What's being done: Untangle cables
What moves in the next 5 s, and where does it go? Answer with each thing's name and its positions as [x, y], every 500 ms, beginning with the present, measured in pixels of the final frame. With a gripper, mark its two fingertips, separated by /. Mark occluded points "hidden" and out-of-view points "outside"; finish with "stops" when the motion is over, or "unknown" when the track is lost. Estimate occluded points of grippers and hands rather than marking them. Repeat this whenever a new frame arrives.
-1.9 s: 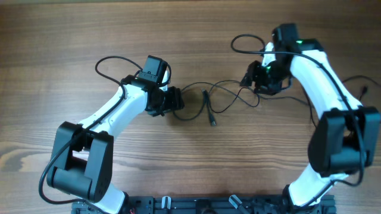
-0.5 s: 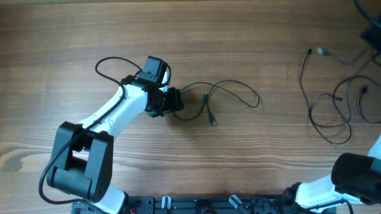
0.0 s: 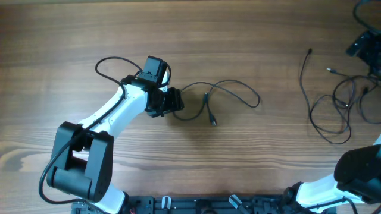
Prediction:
black cable with chunky plugs: [215, 100] [215, 100] [215, 100] [222, 90] [270, 56] [351, 73] [348, 84] stops
robot's left gripper: [168, 110]/[184, 106] [168, 111]/[182, 107] [131, 116]/[148, 105] [126, 119]/[143, 107] [126, 120]/[143, 108] [126, 120]/[143, 108] [126, 119]/[144, 106] [126, 112]/[148, 97] [119, 99]/[146, 90] [102, 122]/[131, 110] [100, 123]/[131, 114]
robot's right gripper: [349, 49]/[376, 70] [274, 61]/[297, 66] [225, 93]/[245, 85] [232, 96]/[232, 96] outside outside [354, 49]/outside [323, 46]/[349, 63] [251, 63]/[278, 61] [255, 83]/[285, 82] [269, 100]/[302, 96]

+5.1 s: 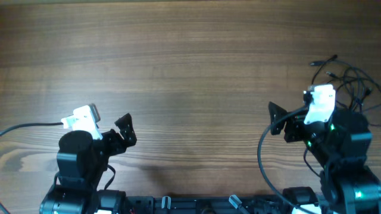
robot's left gripper: [98, 124]/[129, 115] [99, 135]/[130, 126] [99, 137]/[130, 128] [99, 137]/[130, 128] [99, 137]/[130, 128] [99, 137]/[130, 128] [99, 137]/[130, 128] [99, 137]/[130, 128] [99, 137]/[130, 128] [99, 137]/[130, 128] [92, 137]/[123, 126]
robot's right gripper: [271, 104]/[305, 100] [270, 109]/[304, 105] [268, 109]/[302, 105] [279, 111]/[317, 104] [281, 108]/[322, 99] [264, 111]/[298, 103] [262, 114]/[294, 106] stops

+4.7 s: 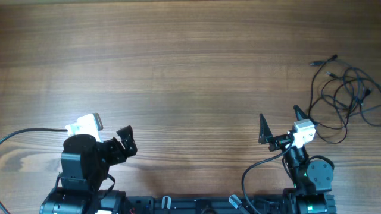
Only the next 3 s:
robot's left gripper: [99, 137]/[130, 128] [86, 126]/[115, 115] [84, 108]/[114, 104] [99, 115]/[128, 112] [102, 114]/[131, 113] [102, 114]/[131, 113] unknown

